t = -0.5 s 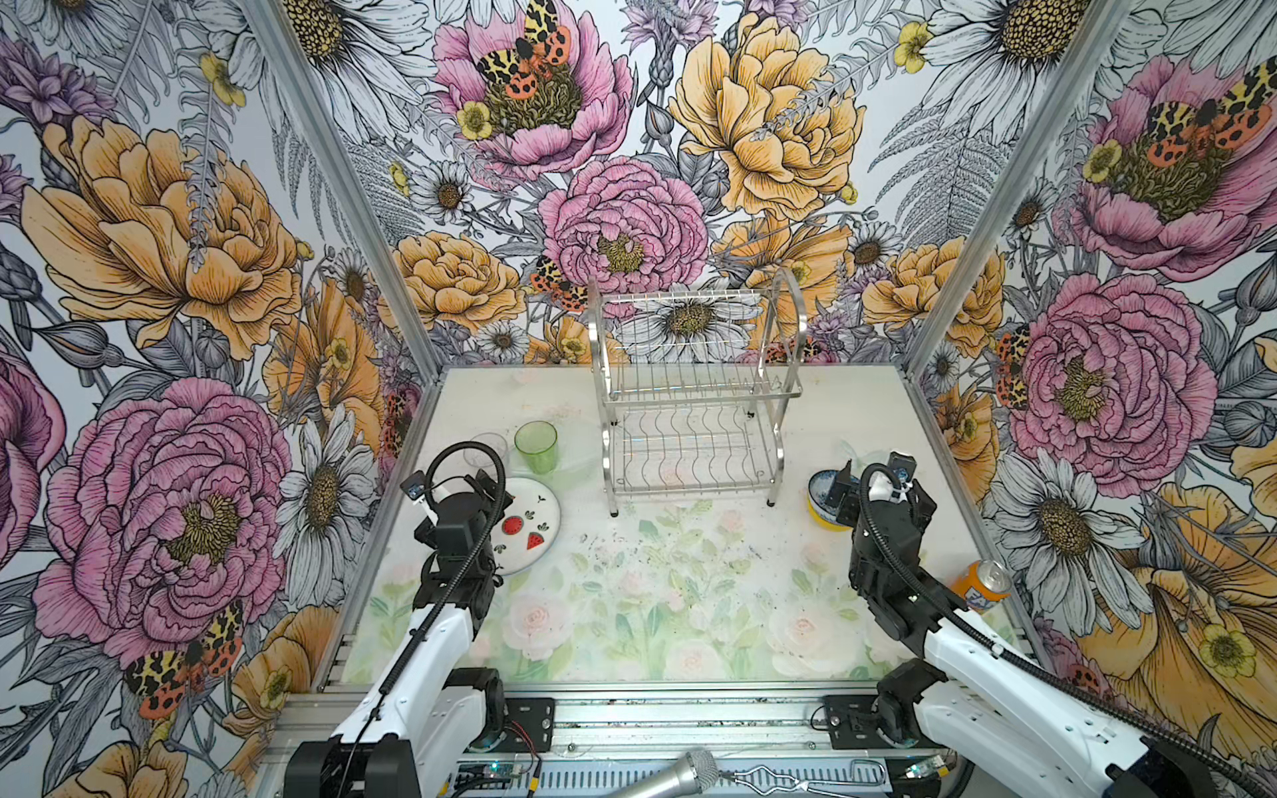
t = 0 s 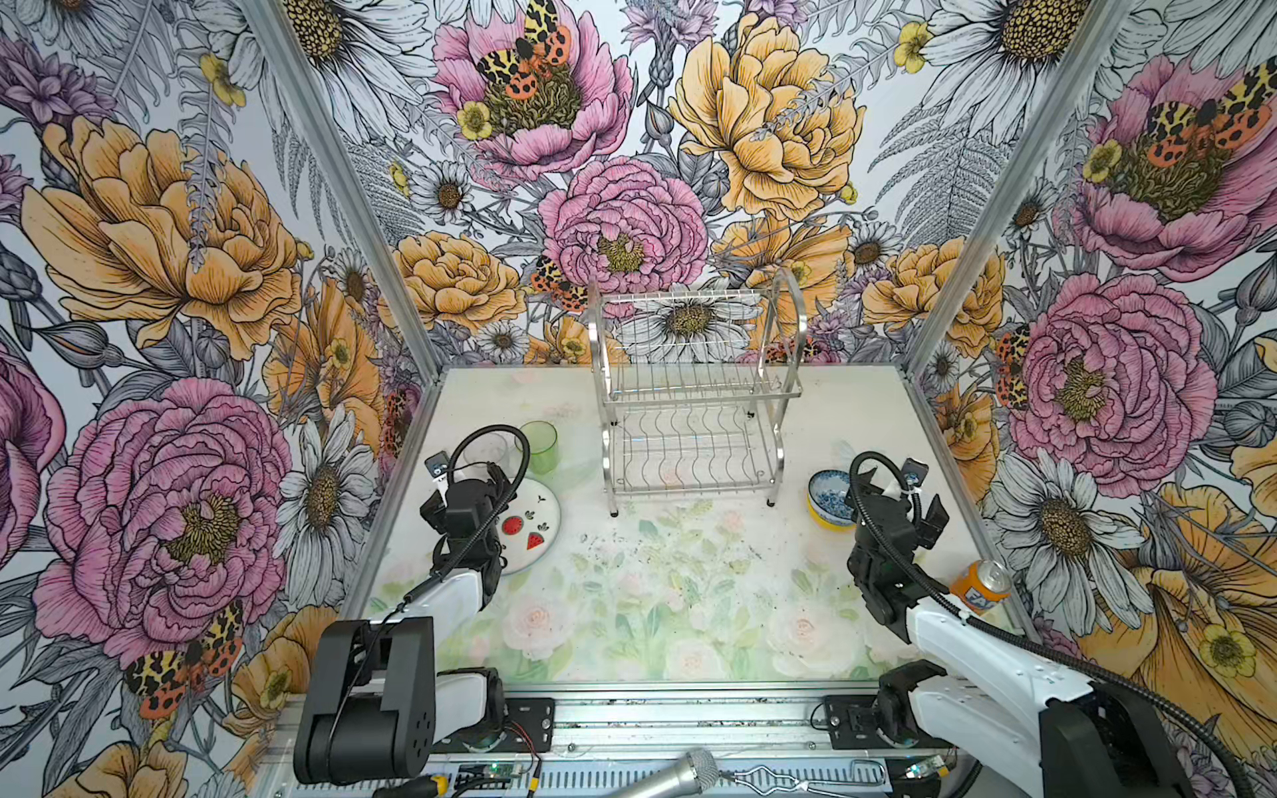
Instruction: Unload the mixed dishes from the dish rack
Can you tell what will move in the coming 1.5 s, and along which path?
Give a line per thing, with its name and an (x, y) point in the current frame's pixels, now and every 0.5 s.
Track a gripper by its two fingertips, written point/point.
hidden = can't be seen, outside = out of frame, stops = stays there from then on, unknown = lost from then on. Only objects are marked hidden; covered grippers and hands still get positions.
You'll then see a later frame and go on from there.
robot's left gripper: (441, 490)/(489, 465) (452, 487)/(502, 469) (464, 465)/(515, 454) (471, 467)/(521, 457)
robot's right gripper: (875, 472)/(933, 498) (877, 465)/(932, 490) (859, 461)/(913, 478) (839, 458)/(893, 465)

